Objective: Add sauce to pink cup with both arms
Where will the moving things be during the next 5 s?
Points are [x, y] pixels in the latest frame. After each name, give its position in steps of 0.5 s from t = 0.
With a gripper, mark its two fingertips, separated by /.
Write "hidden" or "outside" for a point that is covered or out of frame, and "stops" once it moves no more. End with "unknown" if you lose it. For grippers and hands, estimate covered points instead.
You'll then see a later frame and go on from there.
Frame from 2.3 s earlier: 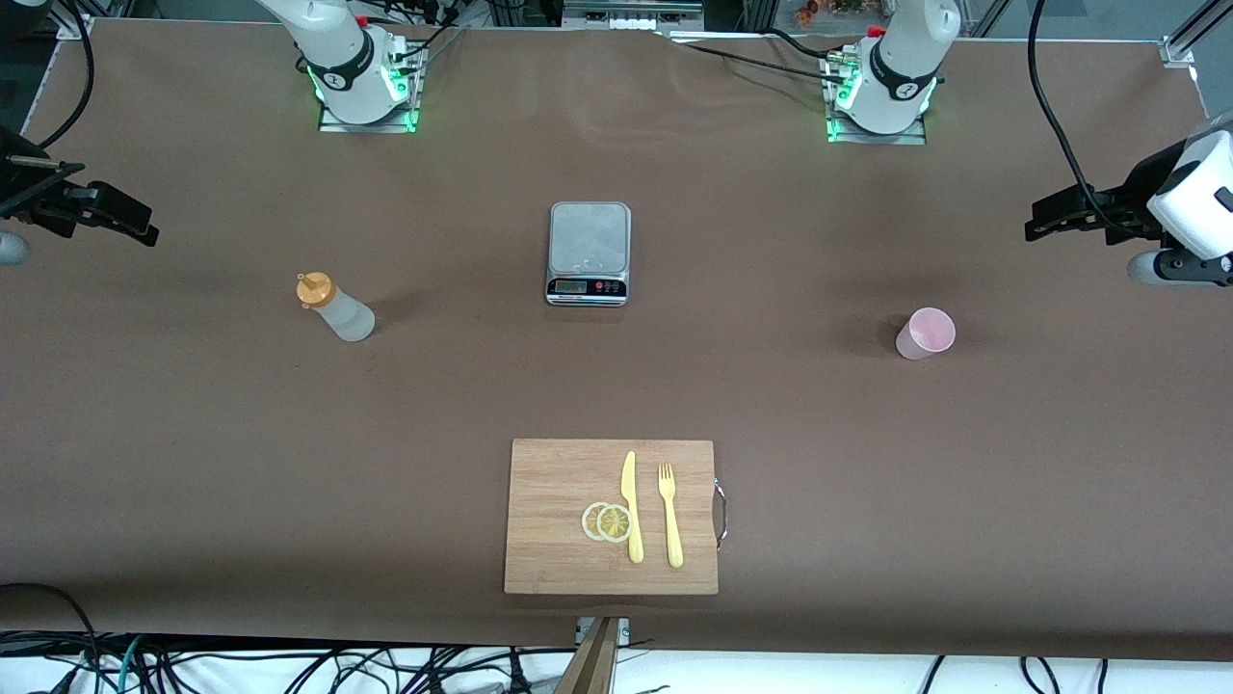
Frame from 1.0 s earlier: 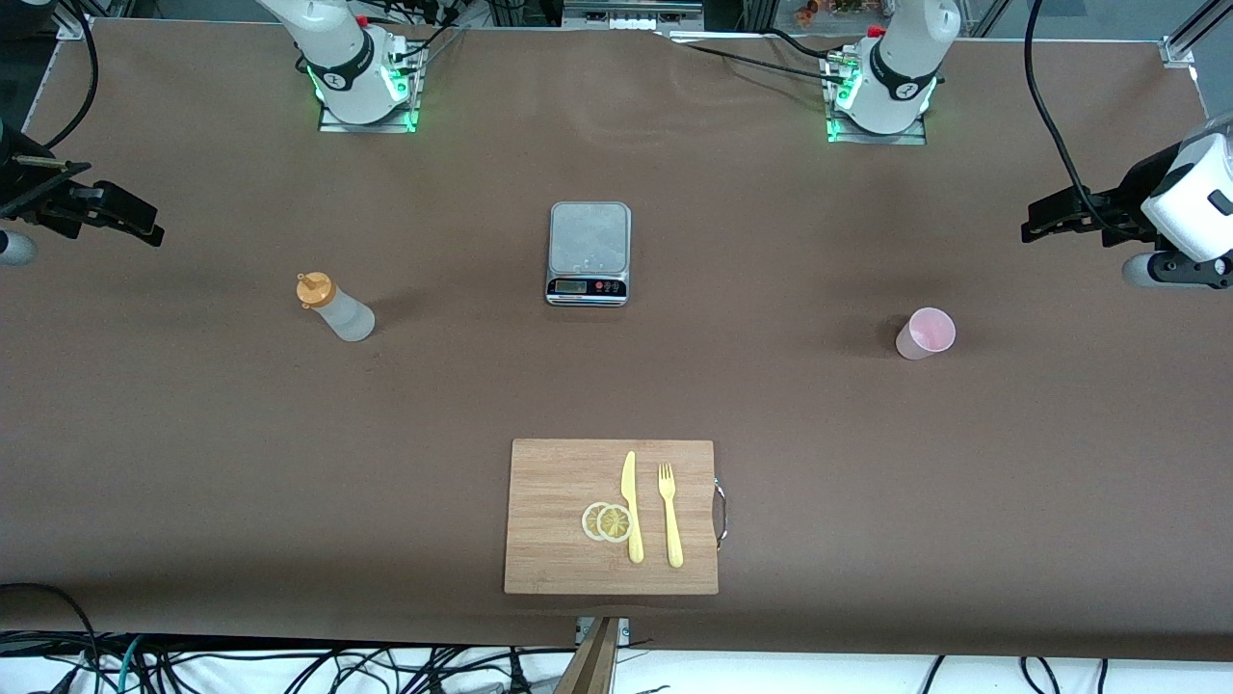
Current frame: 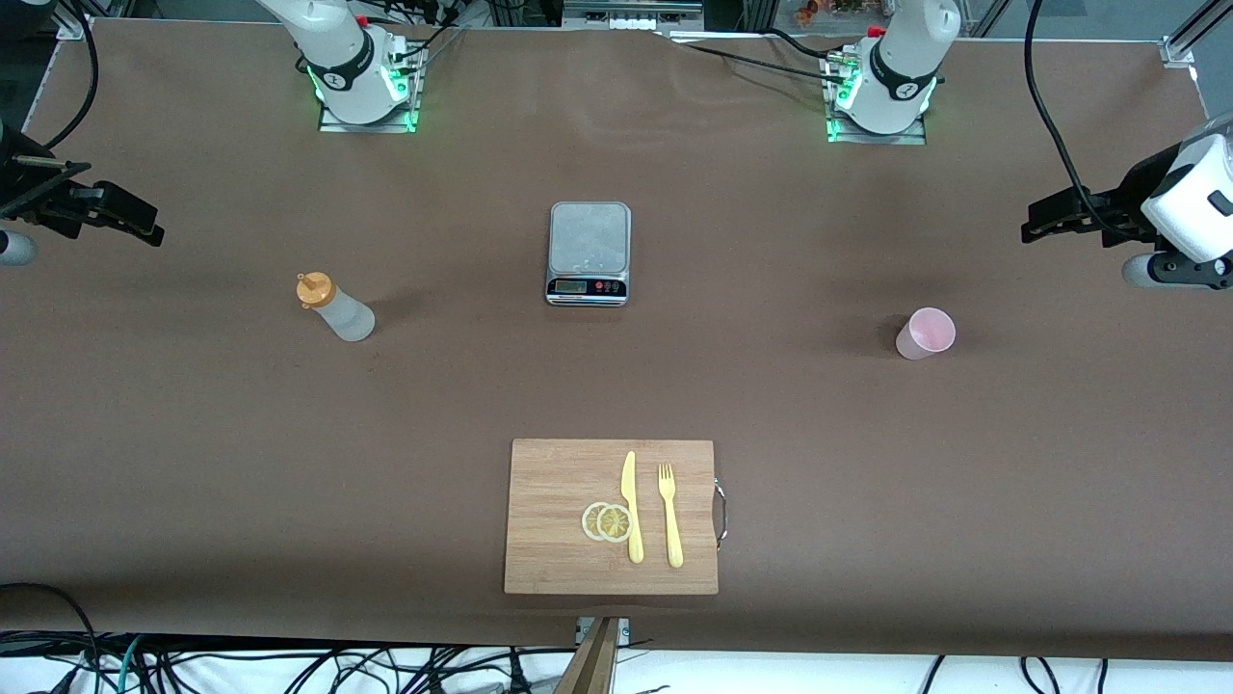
pink cup: [925, 334] [925, 334] [925, 334] [925, 334] [925, 334] [925, 334] [925, 334] [925, 334] [925, 334] [925, 334] [858, 334]
robot's left gripper: [1027, 234]/[1100, 238] [1027, 234]/[1100, 238] [1024, 238]/[1096, 241] [1013, 250]/[1084, 253] [983, 310]/[1046, 311] [958, 336]/[1015, 339] [947, 335]/[999, 338] [932, 332]/[982, 335] [936, 331]/[967, 333] [940, 333]/[943, 333] [889, 343]/[891, 343]

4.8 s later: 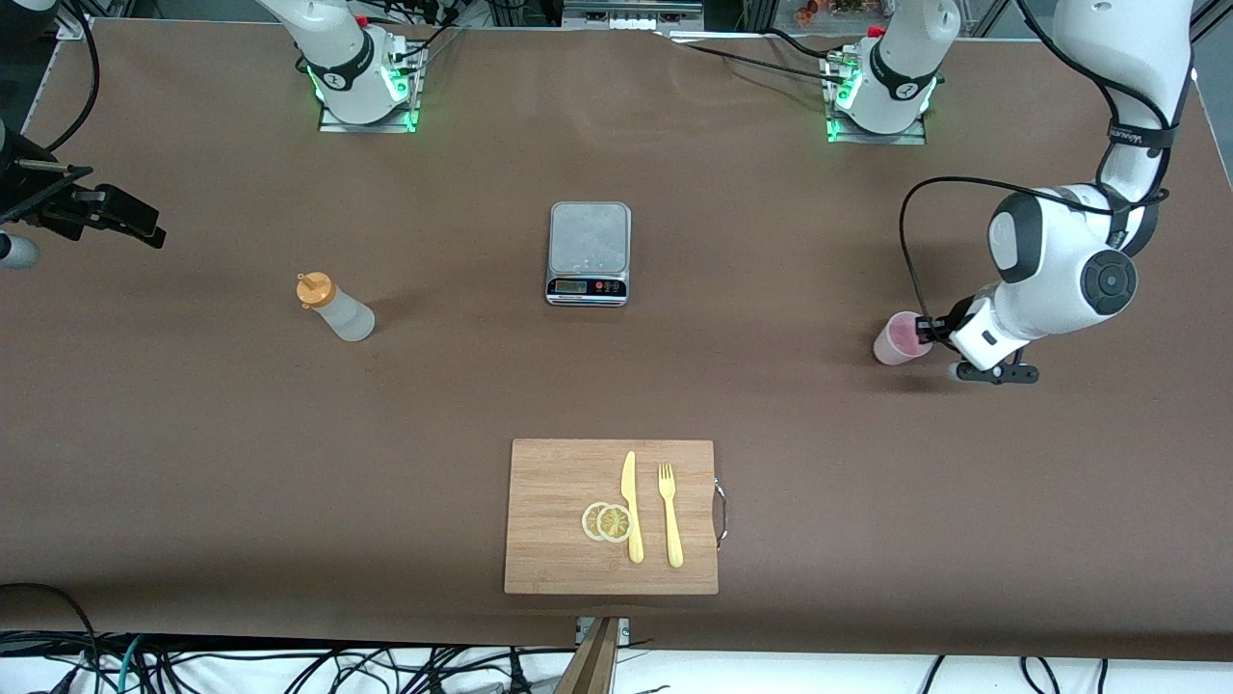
pink cup: [902, 337] [794, 330] [664, 272] hidden hidden hidden hidden hidden hidden [591, 226] [591, 226]
robot's left gripper: [918, 338]/[921, 339] [816, 333]/[818, 334] [681, 268]/[683, 269] [626, 232]/[627, 232] [616, 224]/[618, 224] [605, 225]/[616, 228] [584, 220]/[632, 230] [667, 246]/[731, 249] [860, 285]/[929, 283] [1013, 283]/[1087, 284] [1070, 271]/[1142, 274]
robot's right gripper: [82, 233]/[158, 241] [81, 234]/[157, 241] [80, 234]/[156, 241] [79, 234]/[155, 241] [79, 234]/[155, 241] [80, 234]/[156, 241] [82, 234]/[158, 241] [109, 263]/[178, 242] [168, 312]/[198, 260] [218, 329]/[216, 272] [284, 333]/[275, 282]

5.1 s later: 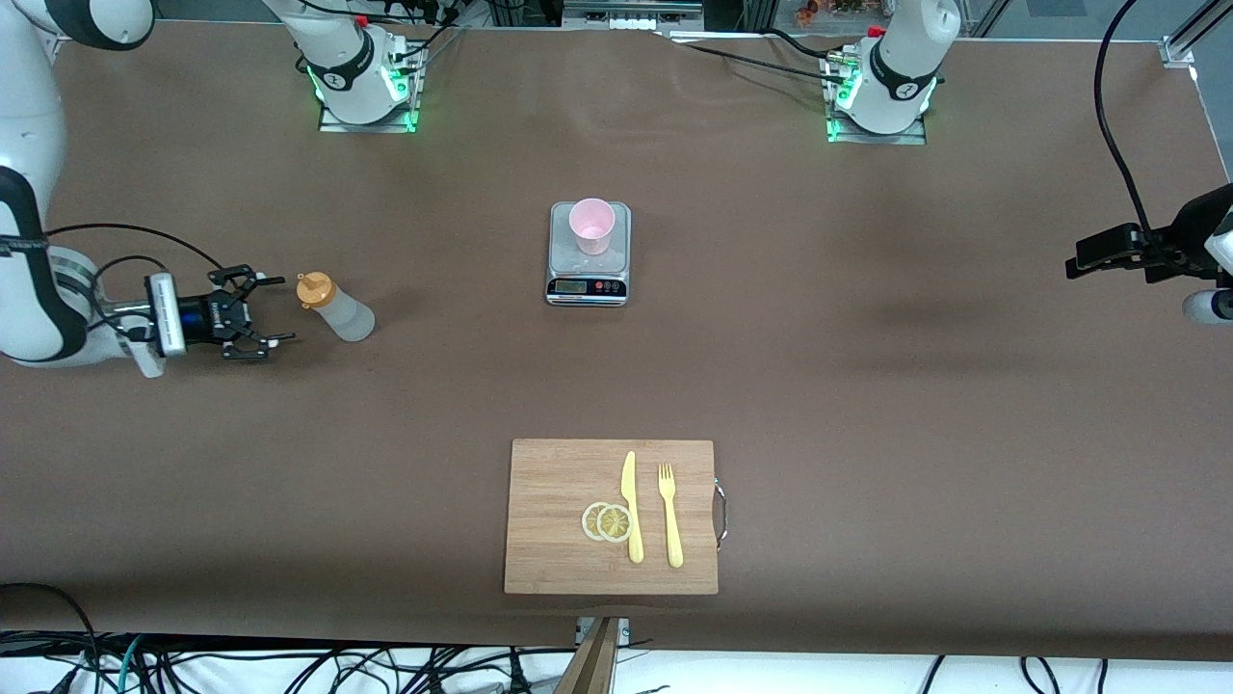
sauce bottle with orange cap: [337, 308] [337, 308] [337, 308] [335, 306] [334, 303] [383, 279] hidden hidden [501, 224] stops
robot's left gripper: [1069, 270]/[1142, 274] [1031, 265]/[1103, 274] [1031, 250]/[1107, 258] [1019, 253]/[1094, 260] stops
robot's right gripper: [296, 332]/[286, 281] [343, 332]/[330, 283] [366, 331]/[351, 285] [371, 319]/[364, 298] [364, 309]/[355, 293] [399, 278]/[392, 261] [451, 251]/[448, 234] [482, 229]/[482, 212] [491, 230]/[491, 212] [497, 238]/[497, 221] [497, 240]/[498, 223]

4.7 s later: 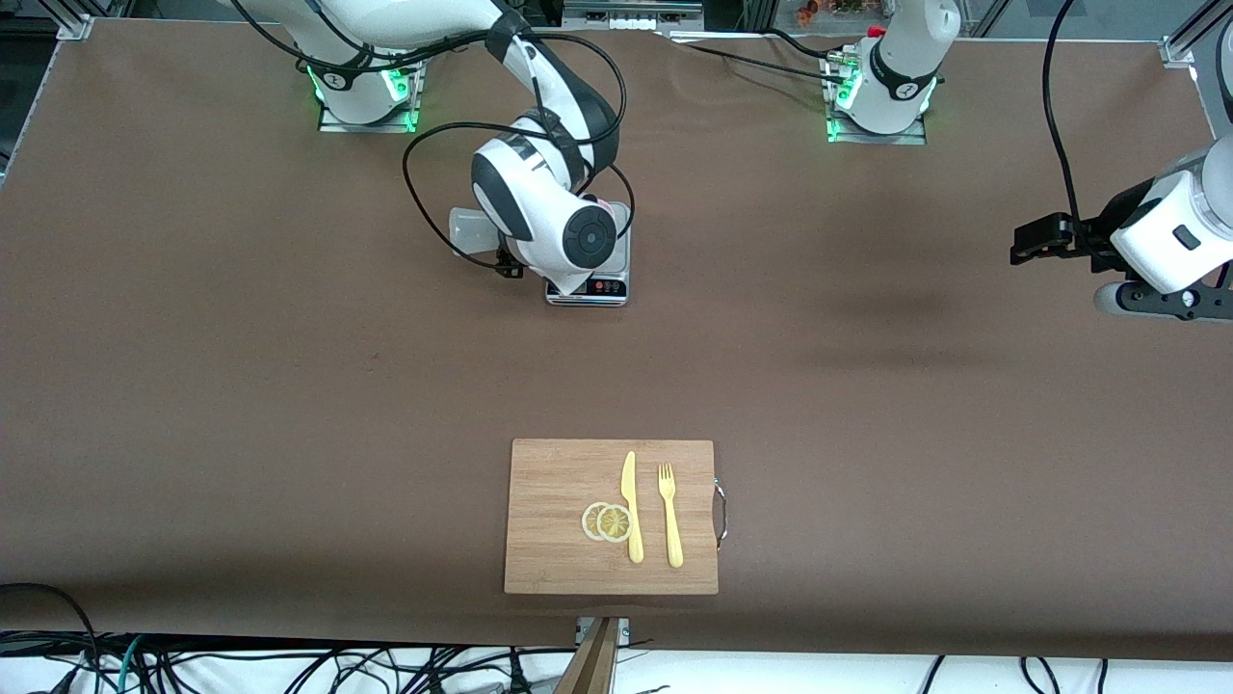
sauce bottle with orange cap: [505, 229] [503, 231] [484, 263] [414, 293] [356, 314] [344, 306] [343, 301] stops
robot's right gripper: [496, 240]/[497, 222] [496, 242]/[496, 224] [471, 265]/[470, 247] [431, 298]/[426, 280] [383, 314]/[376, 297] [367, 298]/[360, 283] [377, 297]/[370, 282] [376, 309]/[358, 271] [367, 315]/[345, 270] [332, 309]/[308, 265] [296, 316]/[271, 270]

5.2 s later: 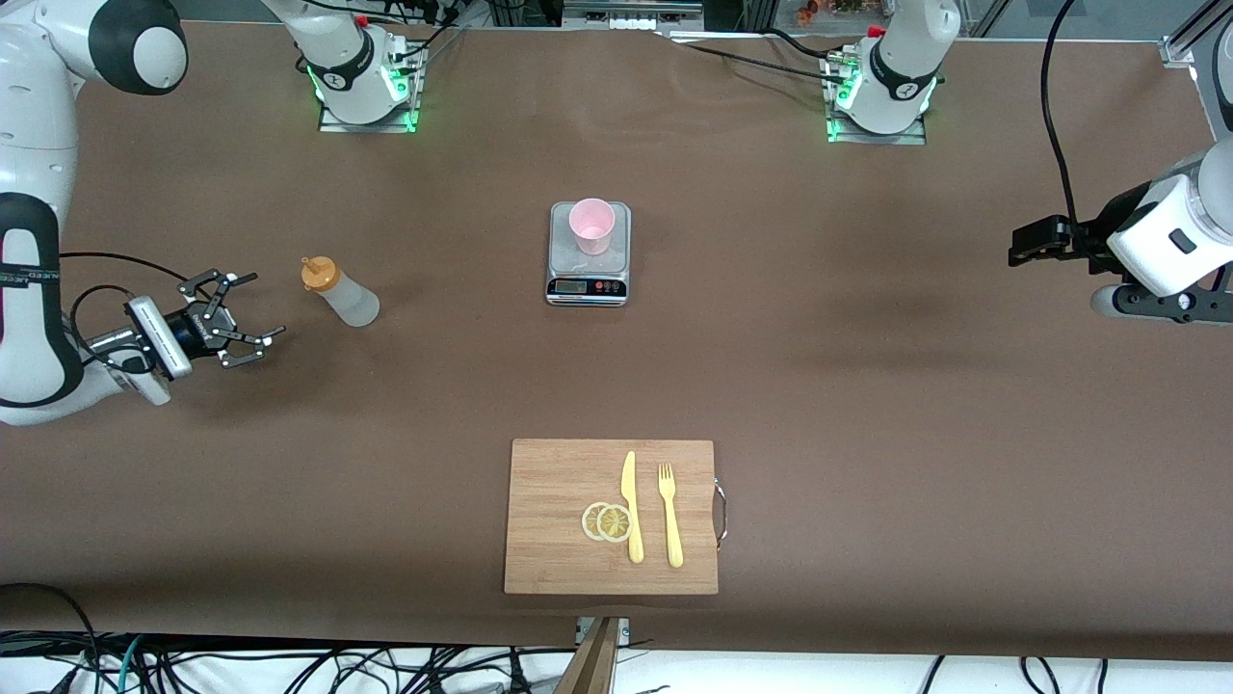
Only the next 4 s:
robot's right gripper: [285, 324]/[259, 276] [284, 334]/[257, 285] [280, 332]/[254, 281] [236, 322]/[230, 264] [195, 281]/[230, 228] [162, 269]/[228, 247] [113, 248]/[188, 245] [46, 220]/[125, 224] [38, 221]/[118, 225]

